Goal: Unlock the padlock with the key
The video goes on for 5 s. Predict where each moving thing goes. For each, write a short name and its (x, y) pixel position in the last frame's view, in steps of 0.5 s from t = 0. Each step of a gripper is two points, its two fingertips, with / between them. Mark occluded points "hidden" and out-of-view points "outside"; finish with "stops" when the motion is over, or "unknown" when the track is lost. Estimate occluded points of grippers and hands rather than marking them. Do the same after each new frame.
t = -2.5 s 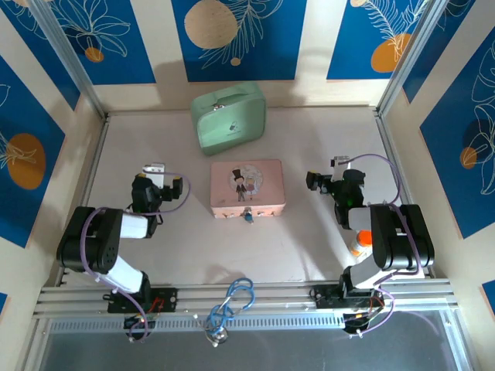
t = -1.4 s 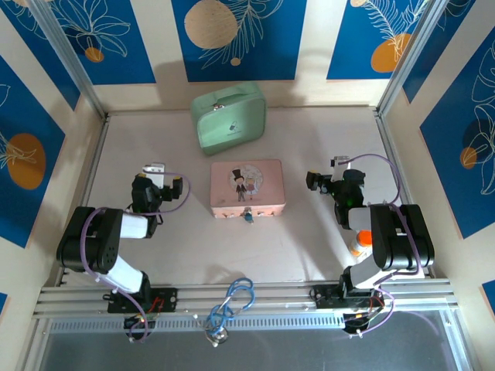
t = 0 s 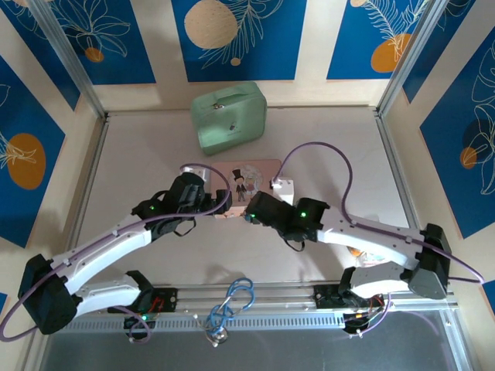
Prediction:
robot's left gripper: (200, 194)/(227, 195) (200, 193)/(222, 190) (203, 198)/(221, 193) (205, 201)/(221, 196) (205, 202)/(220, 196) (199, 209)/(212, 204) (199, 211)/(212, 206) (200, 210)/(213, 205) (211, 218)/(224, 215) (228, 225)/(235, 224) (234, 224)/(241, 223)
robot's right gripper: (261, 206)/(292, 205) (255, 206)/(279, 210) (249, 220)/(265, 219) (240, 215)/(260, 213) (239, 216)/(258, 214) (239, 217)/(256, 214) (244, 216)/(254, 214) (248, 216)/(252, 215) (248, 217)/(252, 217) (248, 219)/(252, 219) (247, 221)/(250, 221)

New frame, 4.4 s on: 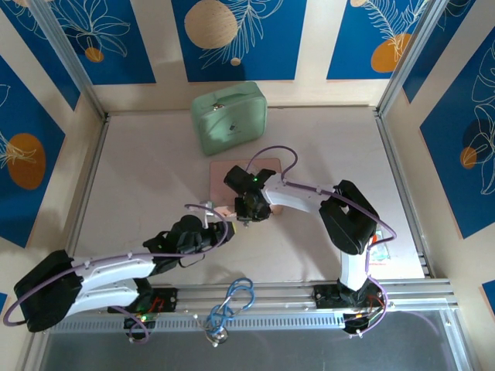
robot's left gripper: (225, 226)/(234, 225) (233, 225)/(241, 225) (232, 224)/(240, 224) (224, 228)/(232, 227) (222, 225)/(230, 224) (222, 224)/(229, 223) (222, 225)/(233, 224) (233, 229)/(244, 229) (237, 228)/(247, 227) (244, 223)/(248, 223) (244, 223)/(247, 223)
robot's right gripper: (247, 218)/(251, 218) (248, 220)/(251, 221) (248, 221)/(250, 221) (240, 218)/(260, 218) (239, 217)/(254, 217) (245, 216)/(252, 216) (249, 220)/(254, 220) (245, 218)/(251, 217) (239, 219)/(245, 218) (239, 219)/(245, 219) (235, 219)/(250, 220)

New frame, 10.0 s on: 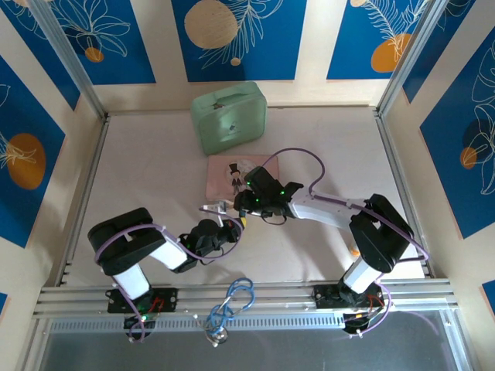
robot's left gripper: (242, 219)/(242, 219) (243, 219)/(243, 219) (242, 219)/(242, 219) (235, 219)/(244, 218) (237, 218)/(242, 217) (241, 219)/(244, 218) (243, 219)/(245, 218) (245, 216)/(245, 216) (242, 212)/(242, 212) (225, 208)/(240, 211) (200, 204)/(215, 203)

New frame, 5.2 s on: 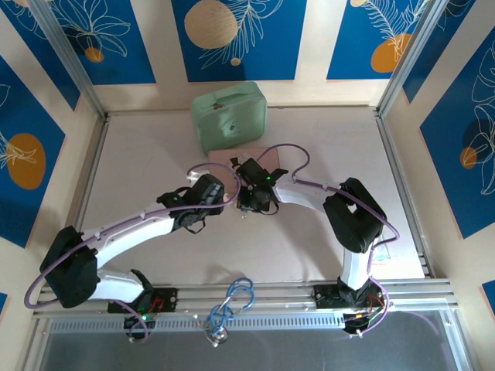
robot's left gripper: (203, 201)/(216, 199) (201, 202)/(213, 200) (203, 200)/(214, 198) (199, 197)/(212, 195) (201, 196)/(216, 193) (202, 191)/(215, 187) stops
robot's right gripper: (243, 207)/(248, 208) (241, 212)/(252, 212) (247, 213)/(256, 212) (242, 211)/(253, 211) (244, 209)/(252, 209) (245, 208)/(251, 207) (249, 209)/(252, 208) (244, 210)/(255, 208) (261, 202)/(262, 202) (259, 206)/(260, 206) (249, 205)/(249, 205)

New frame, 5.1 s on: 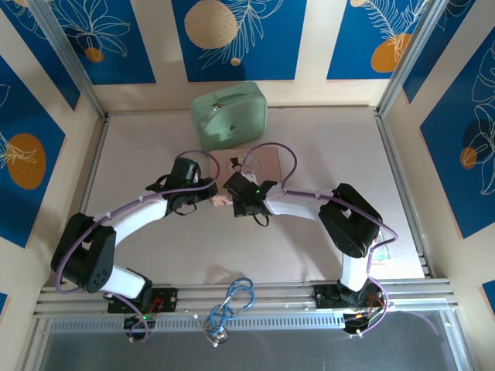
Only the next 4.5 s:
robot's right gripper: (247, 205)/(247, 205) (244, 204)/(251, 203) (247, 200)/(260, 199) (240, 203)/(252, 203) (240, 212)/(254, 211) (240, 204)/(253, 204) (241, 204)/(253, 204) (243, 203)/(248, 203) (243, 203)/(247, 203) (243, 207)/(251, 208)

